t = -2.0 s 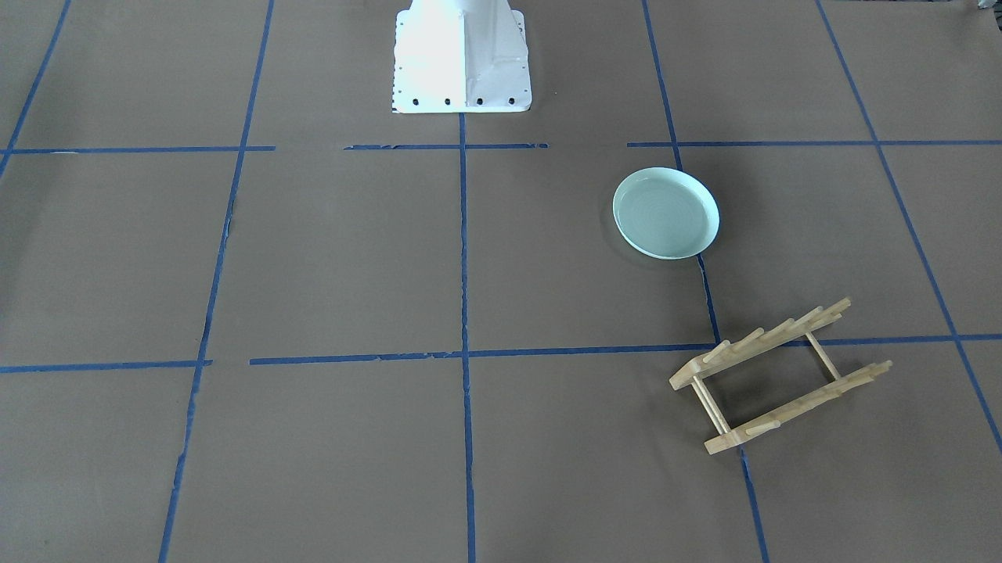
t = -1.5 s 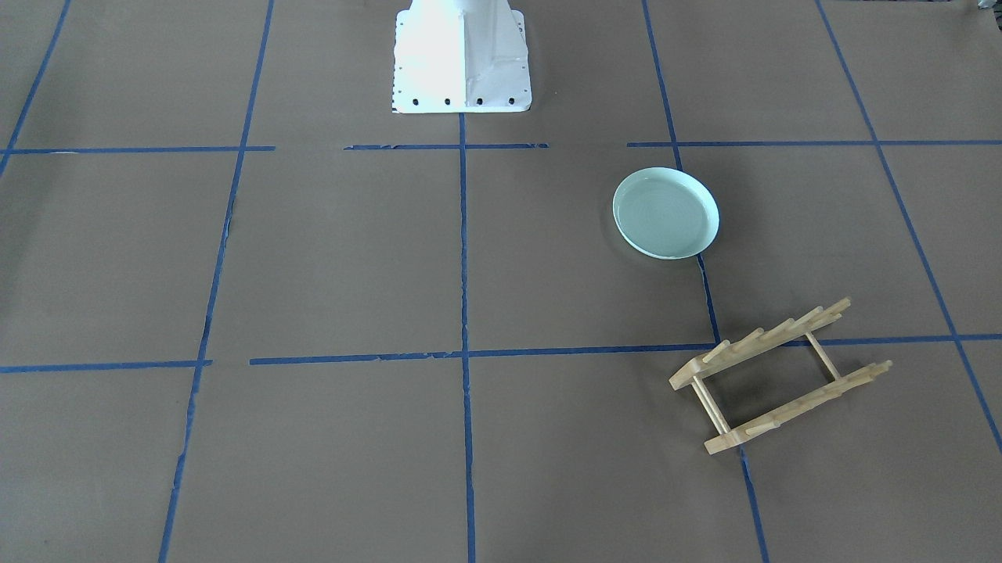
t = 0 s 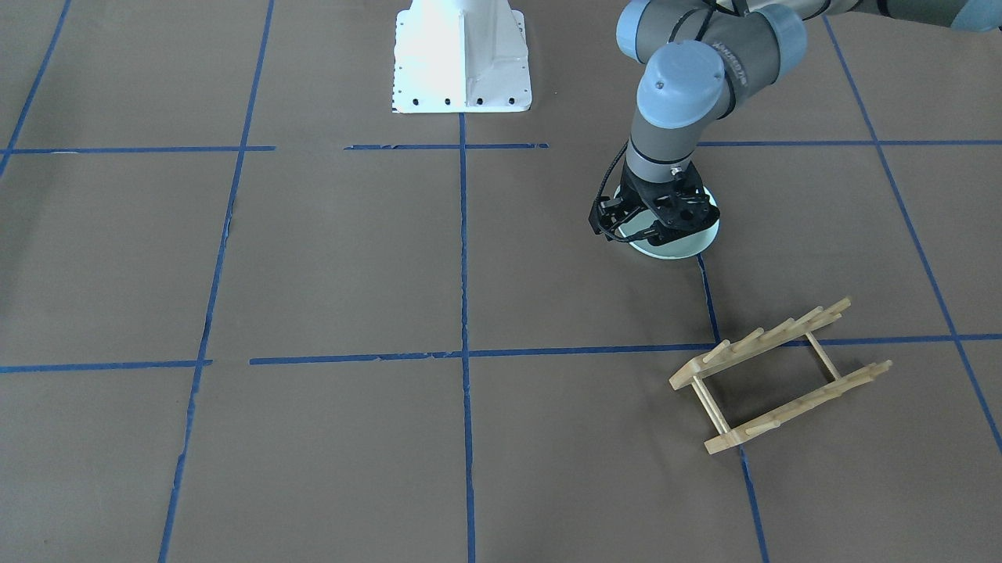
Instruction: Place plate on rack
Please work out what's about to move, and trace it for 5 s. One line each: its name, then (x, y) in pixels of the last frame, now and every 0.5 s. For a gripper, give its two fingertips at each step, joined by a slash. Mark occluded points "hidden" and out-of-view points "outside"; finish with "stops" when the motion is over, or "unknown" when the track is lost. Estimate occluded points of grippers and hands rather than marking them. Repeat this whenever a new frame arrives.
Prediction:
pale green plate: (665, 213) (665, 213) (665, 213) (665, 213) (665, 217) (665, 221) (732, 254) (813, 292) (869, 337) (886, 364) (871, 375)
robot's left gripper: (662, 215)/(609, 233) (640, 220)/(593, 235) (647, 226)/(606, 236) (642, 229)/(609, 237) (637, 233)/(608, 239) (618, 230)/(616, 231) (632, 228)/(630, 228) (764, 269)/(762, 269) (874, 318)/(873, 317) (887, 326)/(886, 324) (923, 338)/(923, 336)

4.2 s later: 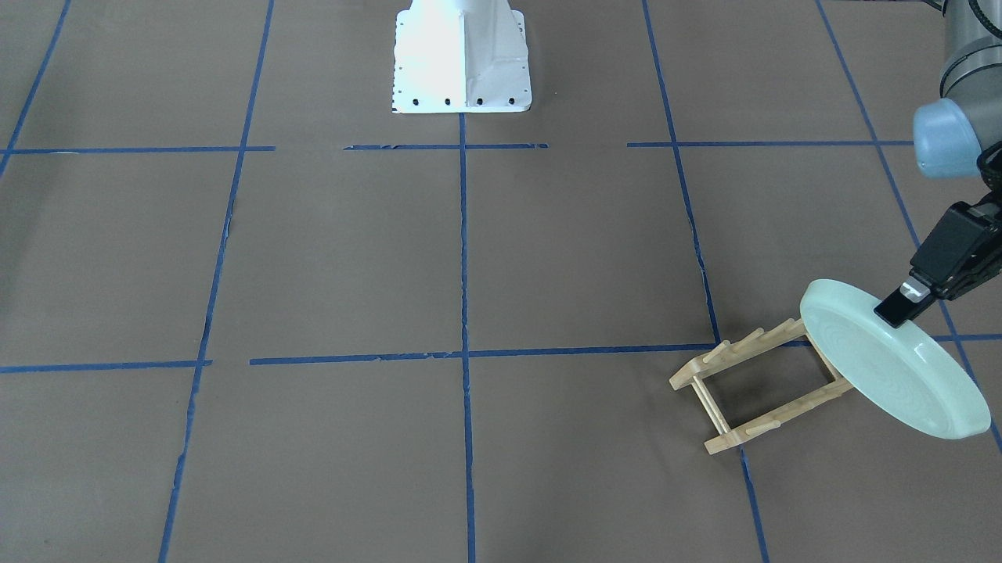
pale green plate: (894, 358) (879, 369) (864, 380) (848, 385) (831, 373) (813, 360) (802, 358) (797, 364) (792, 367) (787, 369) (782, 372)
robot's left gripper: (881, 323)/(880, 322) (903, 332)/(902, 331) (910, 341)/(910, 339) (837, 326)/(837, 325) (819, 305)/(818, 304) (813, 304)/(813, 303) (799, 310)/(799, 308) (796, 321)/(796, 320) (779, 325)/(779, 323) stops

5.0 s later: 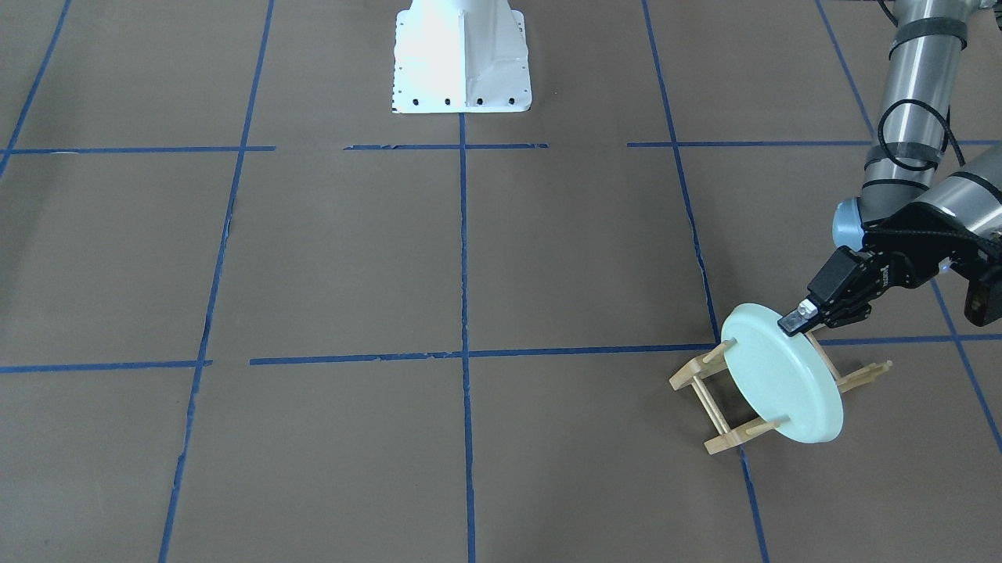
robot's left gripper: (778, 333)/(778, 331) (785, 341)/(776, 314) (791, 328)/(779, 289) (837, 321)/(821, 285) (959, 351)/(913, 332) outside outside outside outside outside outside

